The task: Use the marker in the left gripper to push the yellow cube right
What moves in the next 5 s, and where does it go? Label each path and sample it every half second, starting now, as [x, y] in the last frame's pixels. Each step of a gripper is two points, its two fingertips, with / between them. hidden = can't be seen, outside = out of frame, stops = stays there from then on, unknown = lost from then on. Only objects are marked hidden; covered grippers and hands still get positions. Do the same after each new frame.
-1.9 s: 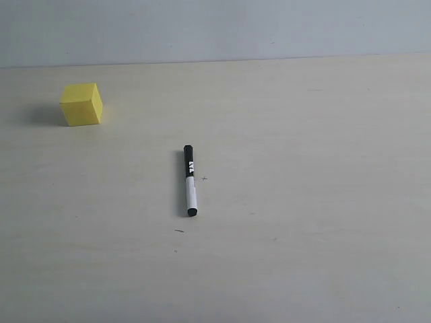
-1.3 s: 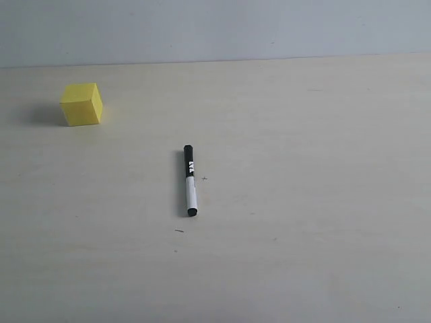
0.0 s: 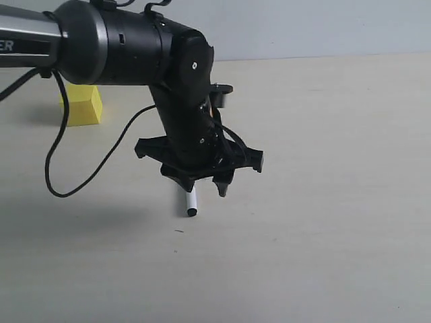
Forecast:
yellow cube: [82, 104] [82, 104] [82, 104] [82, 104] [82, 104] [82, 104] [82, 104] [82, 104] [82, 104] [90, 104] [104, 103]
black and white marker: [191, 180] [191, 180] [191, 180] [191, 180] [191, 180] [187, 181] hidden hidden [9, 96] [23, 99] [45, 105]
robot's left gripper: [191, 189]/[225, 194] [171, 186]/[205, 188] [173, 191]/[207, 194] [174, 190]/[207, 193] [175, 191]/[207, 195] [178, 199]/[197, 201] [87, 105]/[102, 110] outside outside outside outside

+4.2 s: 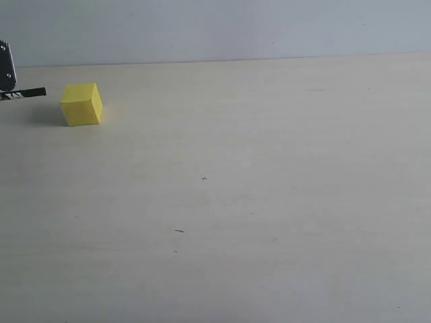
yellow cube: [82, 104] [95, 104] [109, 103] [131, 103] [165, 103] [205, 105] [230, 102] [237, 100] [241, 100] [246, 100] [264, 99]
black and white marker: [9, 96] [32, 102] [54, 108] [69, 111] [88, 109] [128, 110] [145, 110] [170, 106] [171, 104] [144, 104] [169, 101]
robot's left gripper: outside outside outside [64, 105]/[62, 114] [114, 100]/[112, 109] [92, 111]/[92, 120] [155, 105]/[156, 114] [140, 106]/[141, 116] [165, 107]/[165, 116] [127, 105]/[128, 114] [200, 102]/[201, 111]

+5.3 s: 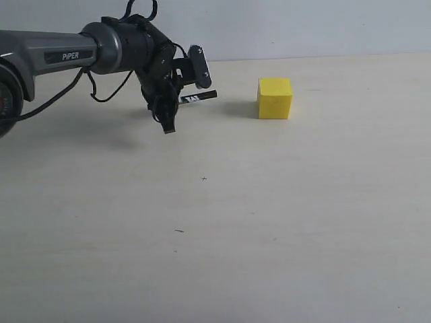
yellow cube: [275, 98] [296, 98] [296, 98] [310, 98] stops
black and white marker: [183, 100] [255, 108] [222, 102] [252, 104] [226, 93] [236, 86] [242, 80] [220, 93] [238, 83] [245, 80] [252, 81]
robot's left gripper: [167, 101]/[169, 111] [232, 109]/[233, 119] [203, 104]/[205, 114] [228, 111]/[230, 121] [202, 86]/[203, 96] [221, 80]/[218, 90] [228, 71]/[226, 80] [203, 90]/[202, 100] [221, 83]/[220, 93] [230, 66]/[227, 76] [239, 69]/[235, 78]

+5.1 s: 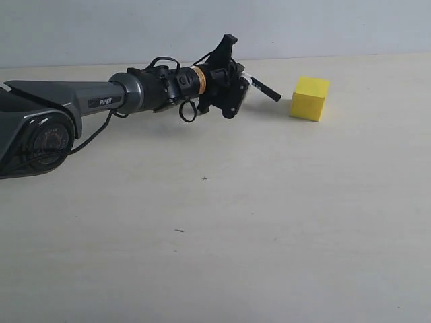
yellow cube: [310, 98] [310, 98] [310, 98] [310, 98] hidden hidden hidden [319, 100] stops
black and white marker: [253, 81] [226, 81] hidden hidden hidden hidden hidden hidden [257, 138] [217, 157] [208, 153]
robot's left gripper: [241, 68]/[237, 77] [217, 72]/[215, 81] [175, 85]/[175, 94] [226, 123]/[231, 134] [242, 116]/[249, 126] [232, 119]/[239, 127] [244, 121]/[250, 129] [250, 124]/[256, 133] [232, 142]/[242, 151] [206, 174]/[220, 176] [193, 166]/[207, 165]

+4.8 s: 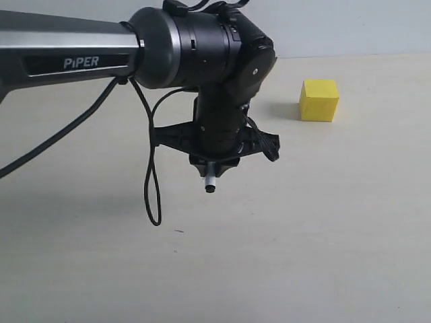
black and white marker: [212, 158] [204, 150] [206, 163] [206, 171] [206, 177] stops
robot's left gripper: [204, 172]/[218, 173] [200, 166]/[213, 165] [202, 179]/[214, 179] [200, 195]/[212, 194] [198, 197]/[218, 197] [194, 185]/[229, 189] [163, 119]/[163, 120] outside outside stops

